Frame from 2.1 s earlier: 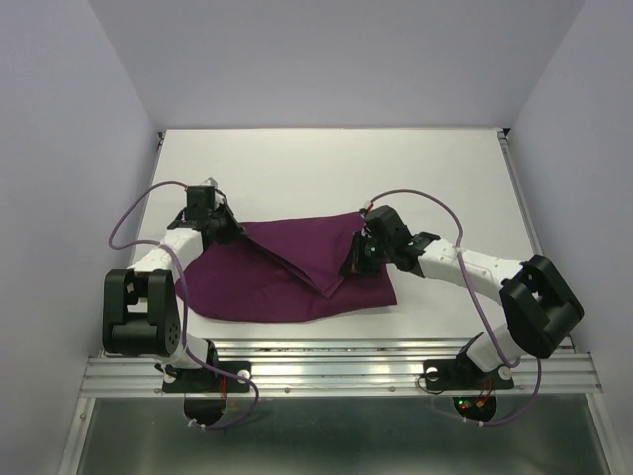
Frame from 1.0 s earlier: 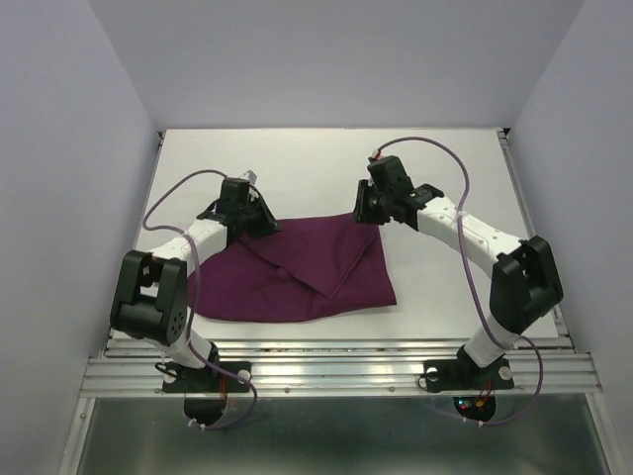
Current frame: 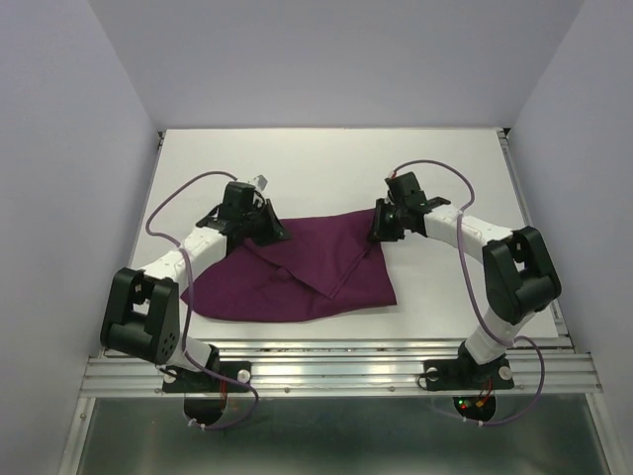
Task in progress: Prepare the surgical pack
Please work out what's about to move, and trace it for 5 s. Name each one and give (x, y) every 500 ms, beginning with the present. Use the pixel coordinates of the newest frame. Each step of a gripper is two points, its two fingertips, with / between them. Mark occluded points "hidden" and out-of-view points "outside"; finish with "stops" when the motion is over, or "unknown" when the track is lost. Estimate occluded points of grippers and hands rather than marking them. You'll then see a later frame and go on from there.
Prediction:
left gripper: (287, 239)/(292, 237) (290, 243)/(295, 240) (293, 247)/(298, 244) (295, 249)/(300, 246) (292, 260)/(297, 257) (292, 261)/(297, 258) (293, 266)/(299, 263) (293, 270)/(299, 267) (298, 257)/(303, 256) (311, 261)/(316, 258) (311, 269)/(317, 266)
right gripper: (369, 237)/(374, 241) (370, 232)/(375, 236) (370, 226)/(376, 230) (373, 218)/(378, 222) (372, 225)/(377, 229) (367, 219)/(372, 223) (362, 218)/(367, 222) (362, 221)/(367, 225) (366, 216)/(371, 220) (373, 222)/(378, 226) (379, 228)/(384, 232)

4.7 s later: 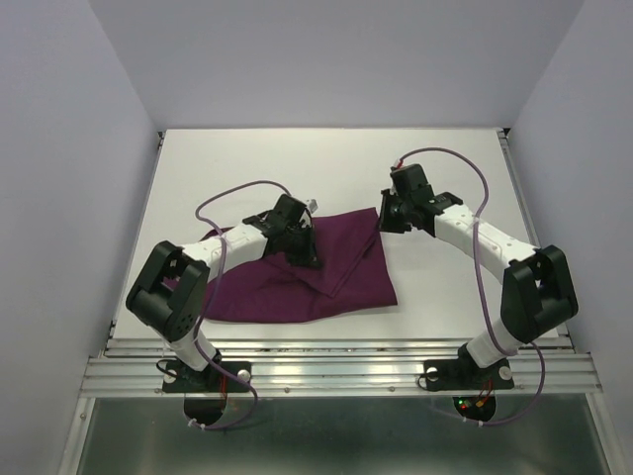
purple surgical drape: (288, 268) (288, 268) (288, 268) (288, 268) (298, 257) (305, 248) stops
left gripper: (316, 268)/(322, 265) (308, 269)/(314, 266) (302, 279)/(308, 276) (291, 276)/(297, 274) (296, 264)/(302, 262) (293, 250)/(299, 248) (262, 226)/(268, 222) (230, 223)/(236, 217) (220, 229)/(226, 219) (208, 233)/(222, 221) (200, 229)/(211, 218)
right gripper: (379, 228)/(384, 232) (379, 229)/(384, 232) (379, 229)/(384, 233) (379, 230)/(384, 233) (384, 229)/(389, 233) (392, 226)/(397, 230) (390, 231)/(395, 235) (382, 209)/(389, 214) (364, 216)/(371, 221) (370, 195)/(379, 200) (375, 207)/(384, 213)

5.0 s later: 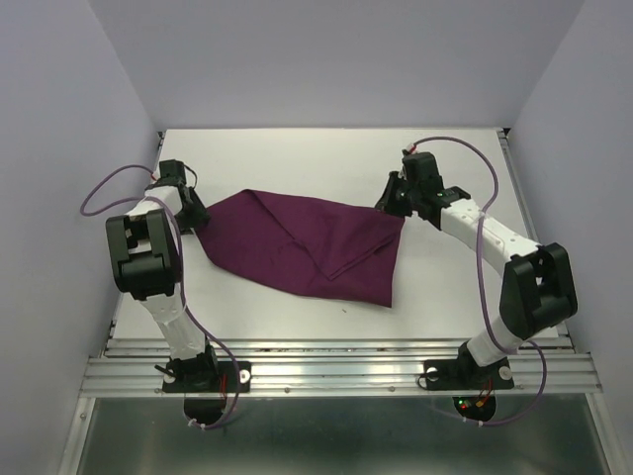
purple surgical drape: (306, 245) (307, 245) (317, 245) (322, 243) (313, 238) (302, 232) (298, 229) (296, 229) stops
left gripper: (200, 229)/(211, 218) (201, 227)/(207, 219) (243, 200)/(245, 195) (290, 188)/(292, 183) (319, 184)/(321, 179) (342, 182)/(344, 177) (353, 181)/(355, 176) (356, 187)/(358, 182) (355, 190)/(357, 185) (348, 185)/(350, 180) (343, 182)/(345, 177)
right gripper: (375, 207)/(384, 213) (405, 218)/(413, 223) (404, 250)/(409, 254) (382, 253)/(386, 258) (360, 249)/(364, 254) (339, 244)/(343, 249) (328, 243)/(332, 248) (325, 242)/(329, 247) (324, 242)/(328, 247) (323, 245)/(327, 250) (341, 235)/(346, 240)

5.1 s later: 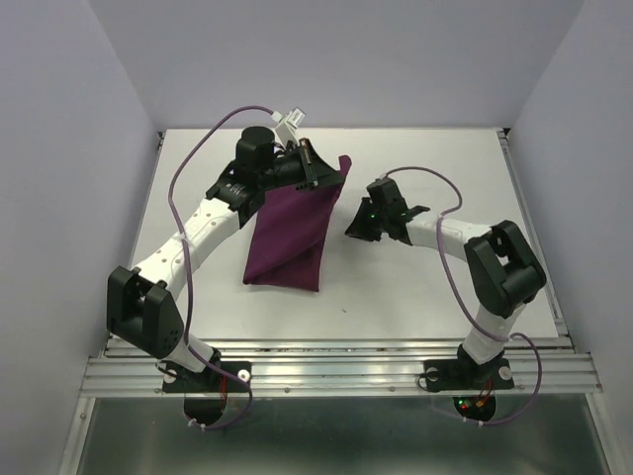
purple surgical drape: (292, 228) (297, 232) (302, 237) (304, 238) (304, 238) (304, 238) (304, 237) (309, 240) stops
left gripper: (342, 182)/(344, 177) (358, 198)/(360, 193) (353, 203)/(361, 199) (332, 204)/(340, 199) (313, 205)/(321, 199) (312, 206)/(321, 200) (312, 210)/(320, 206) (316, 227)/(325, 224) (328, 242)/(337, 239) (328, 251)/(336, 248) (335, 253)/(343, 250)
right gripper: (345, 233)/(351, 237) (398, 232)/(405, 237) (398, 228)/(410, 236) (380, 231)/(392, 239) (361, 236)/(374, 243) (357, 240)/(371, 245) (357, 244)/(364, 248) (364, 254)/(370, 258) stops

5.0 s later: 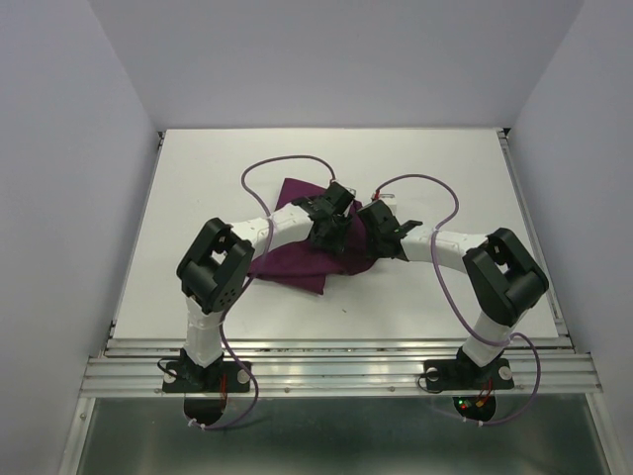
purple surgical drape: (313, 237) (314, 236) (315, 236) (313, 235) (310, 234) (310, 233) (312, 232) (311, 230) (312, 229) (311, 227) (305, 225)
left gripper: (335, 253)/(343, 250) (334, 250)/(342, 247) (326, 249)/(334, 246) (328, 248)/(336, 245) (327, 248)/(335, 245) (326, 244)/(334, 241) (329, 244)/(337, 241) (327, 241)/(335, 238) (327, 239)/(335, 236) (324, 235)/(332, 233) (319, 230)/(327, 228)
right gripper: (367, 254)/(372, 258) (368, 255)/(373, 259) (373, 256)/(378, 260) (361, 228)/(367, 232) (349, 231)/(355, 235) (352, 236)/(359, 240) (335, 249)/(342, 254) (330, 267)/(336, 271) (345, 259)/(351, 263) (363, 239)/(368, 243) (346, 233)/(351, 237)

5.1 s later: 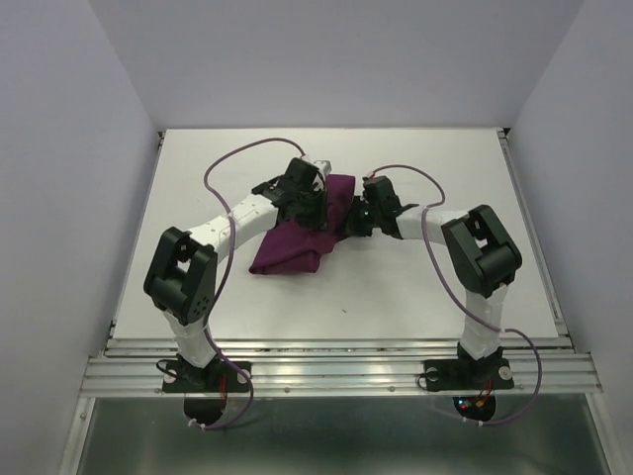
right gripper: (342, 232)/(347, 236) (342, 230)/(347, 234) (345, 228)/(351, 232) (331, 230)/(338, 236) (321, 240)/(328, 245) (328, 236)/(334, 240) (351, 232)/(357, 236) (334, 227)/(339, 231) (325, 226)/(330, 230) (327, 230)/(332, 234) (332, 228)/(337, 233)

